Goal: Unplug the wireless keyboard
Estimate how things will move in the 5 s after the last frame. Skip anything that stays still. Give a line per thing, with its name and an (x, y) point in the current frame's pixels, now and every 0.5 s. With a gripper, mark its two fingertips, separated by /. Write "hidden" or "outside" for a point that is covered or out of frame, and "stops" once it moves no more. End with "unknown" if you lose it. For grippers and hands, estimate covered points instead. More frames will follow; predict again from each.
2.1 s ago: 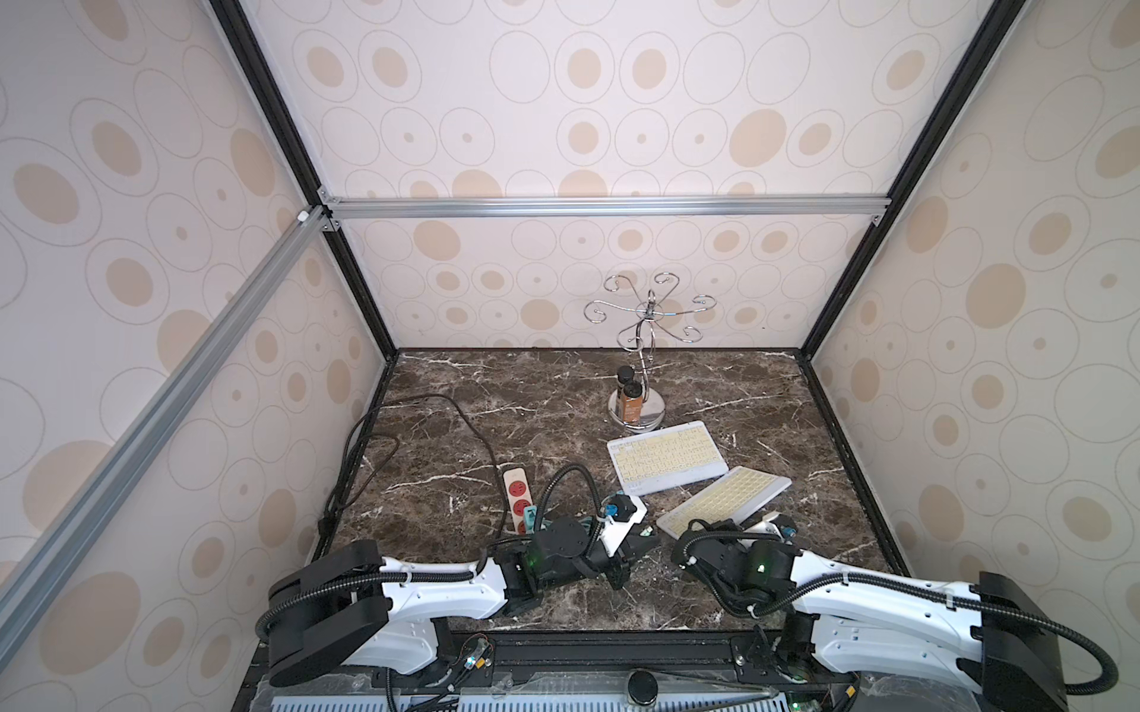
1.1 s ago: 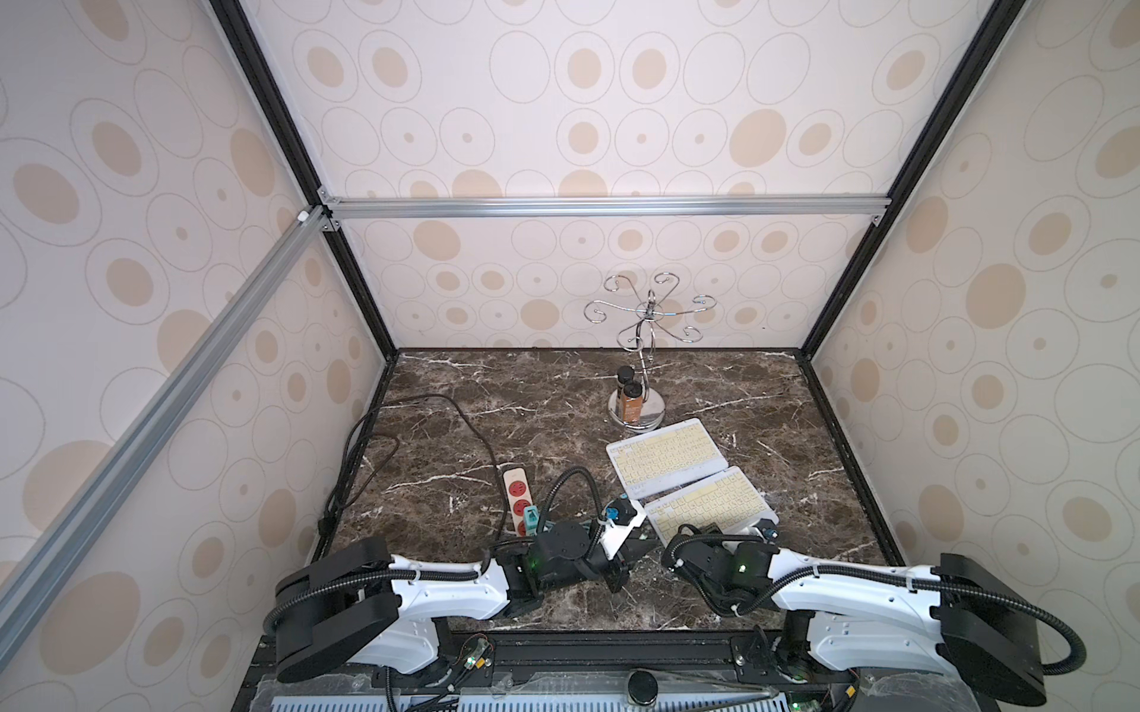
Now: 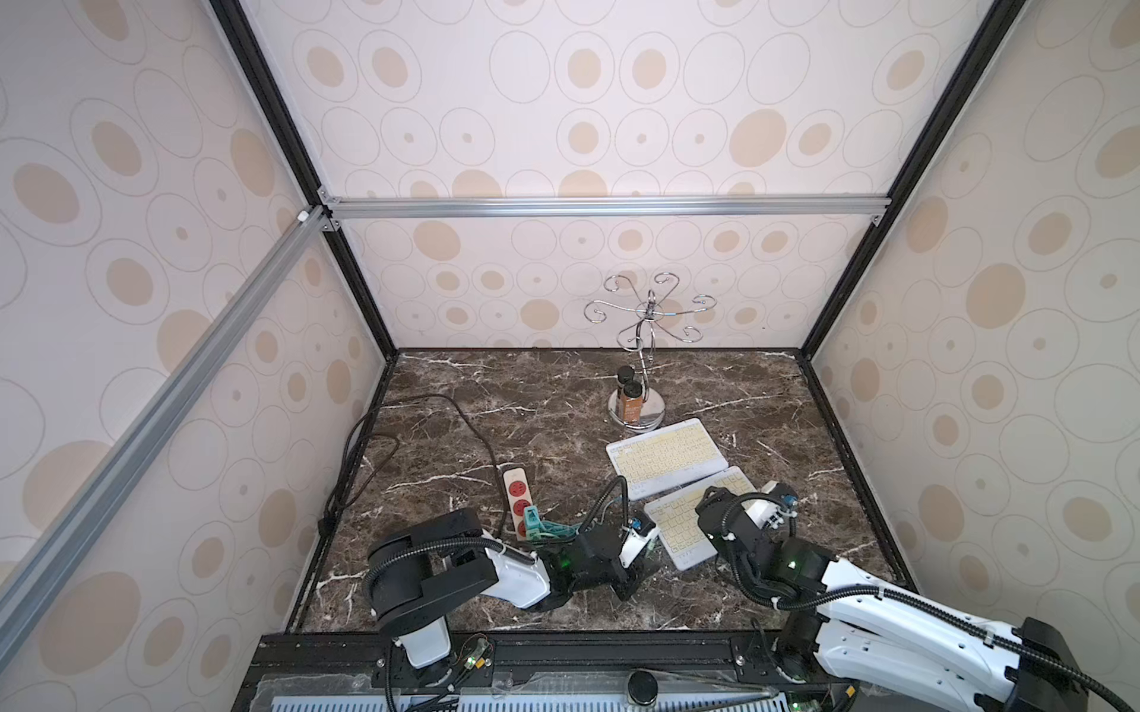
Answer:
left gripper: (659, 566)/(652, 555) (670, 539)/(657, 532) (590, 530)/(577, 507) (548, 523)/(546, 496) (536, 532)/(531, 505) (531, 530)/(525, 501) (525, 523)/(516, 495) (528, 517)/(509, 501) (528, 506)/(512, 493) (527, 497)/(512, 487) (527, 492)/(510, 485)
right gripper: (698, 506)/(712, 490) (682, 500)/(691, 479) (643, 520)/(647, 495) (591, 549)/(598, 527) (555, 572)/(567, 556) (535, 570)/(552, 562) (527, 558)/(546, 552) stops

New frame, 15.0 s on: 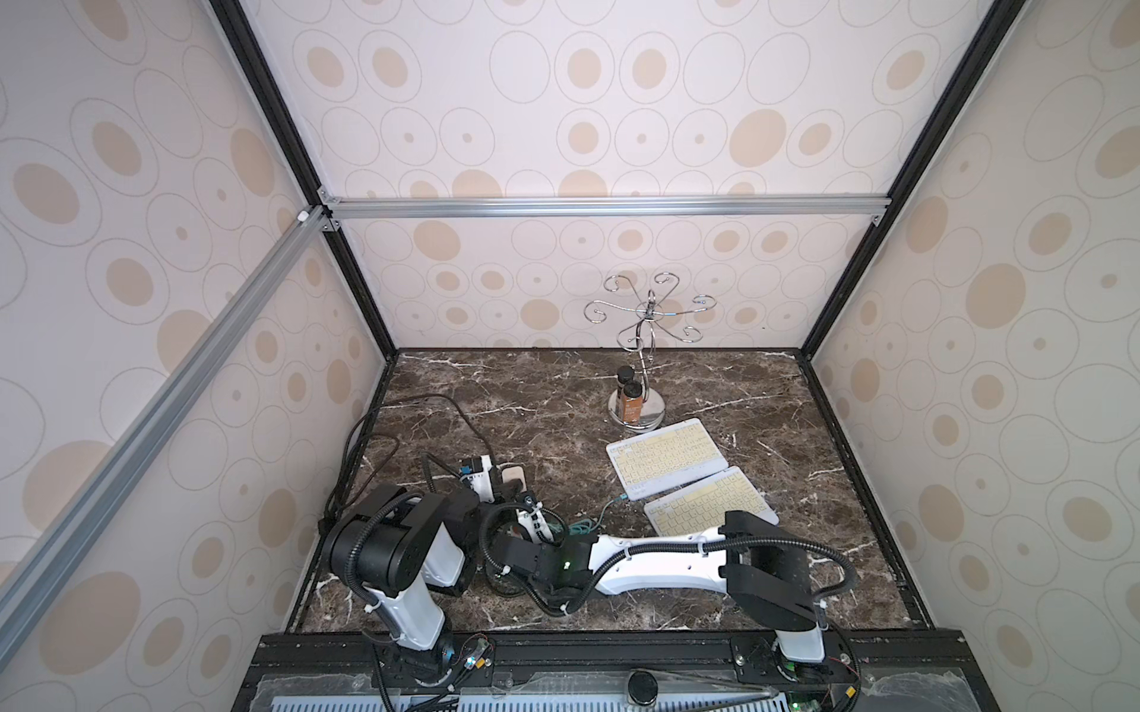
left gripper: (524, 482)/(502, 481) (524, 482)/(502, 481) (524, 482)/(502, 481) (524, 482)/(502, 481) (524, 482)/(502, 481) (524, 483)/(502, 481) (522, 488)/(502, 483) (514, 508)/(497, 496) (503, 525)/(491, 505) stops
right gripper: (520, 541)/(538, 538) (516, 544)/(534, 540) (518, 544)/(536, 541) (524, 543)/(542, 540) (525, 544)/(543, 540) (517, 546)/(535, 542) (534, 544)/(551, 540) (568, 546)/(586, 543) (604, 548)/(622, 544) (592, 558)/(610, 554) (550, 575)/(566, 568)

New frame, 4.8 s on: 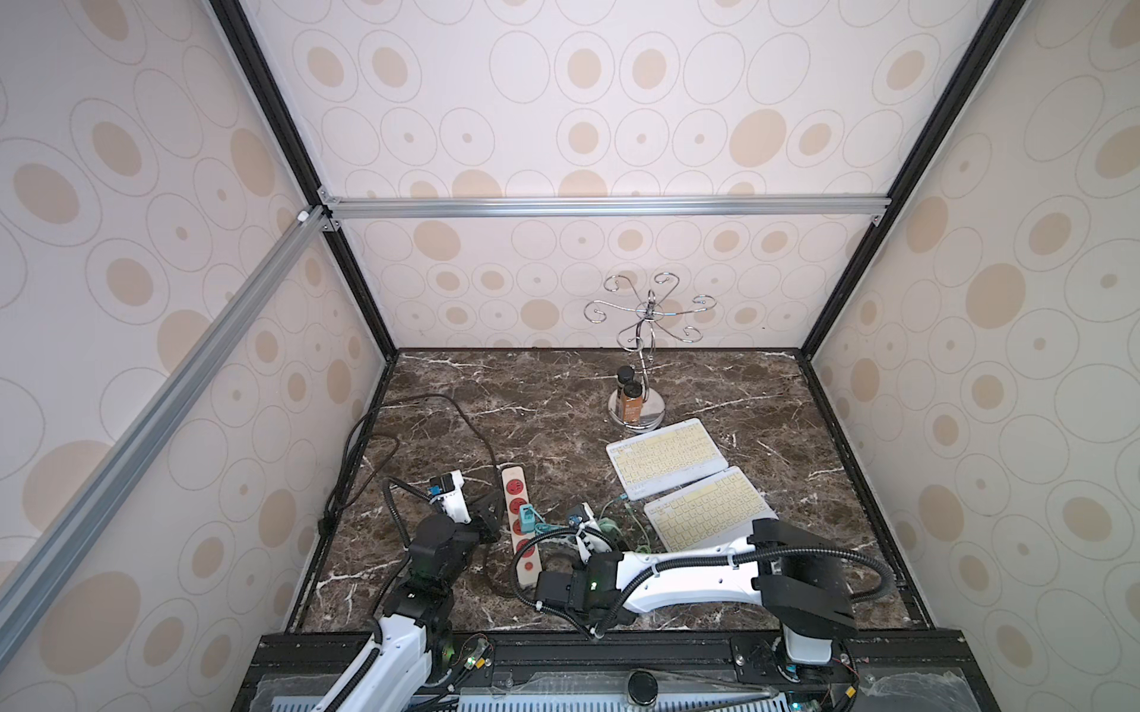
light green charger plug: hidden hidden hidden hidden hidden hidden (569, 559) (573, 576) (579, 582) stops
light green bundled cable: (615, 534) (620, 548) (624, 552) (626, 554) (627, 554) hidden hidden hidden hidden (623, 564) (623, 564)
left gripper: (501, 525)/(492, 497) (501, 525)/(492, 497) (501, 525)/(492, 497) (501, 525)/(492, 497) (501, 525)/(492, 497) (501, 525)/(492, 497) (501, 525)/(492, 497) (501, 525)/(492, 497) (500, 518)/(490, 489) (517, 509)/(504, 481) (561, 513)/(550, 492)
right gripper: (558, 571)/(574, 564) (540, 580)/(556, 573) (532, 583)/(548, 576) (532, 580)/(548, 573) (540, 570)/(555, 562) (553, 553)/(565, 543) (558, 547)/(571, 536) (553, 555)/(571, 541) (571, 535)/(591, 520) (619, 499)/(635, 486) (665, 491)/(682, 480)

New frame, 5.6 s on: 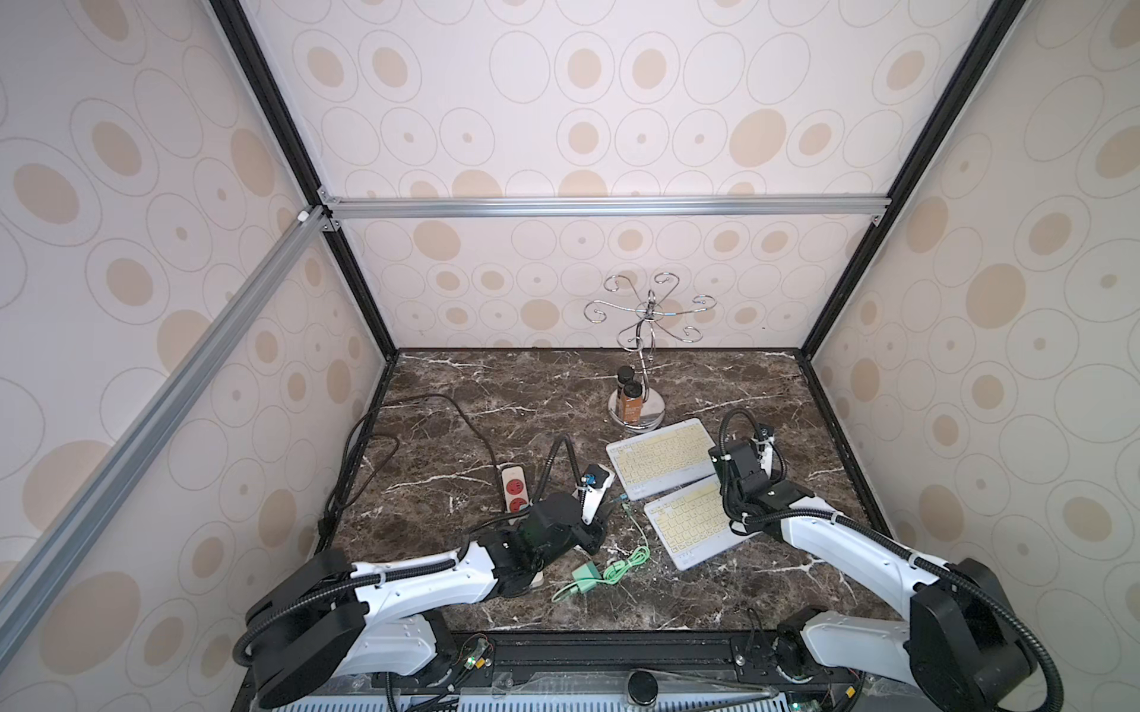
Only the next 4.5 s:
left gripper: (615, 518)/(604, 506) (631, 522)/(622, 511) (645, 519)/(637, 510) (647, 515)/(638, 507) (645, 512)/(636, 504) (643, 509)/(634, 502) stops

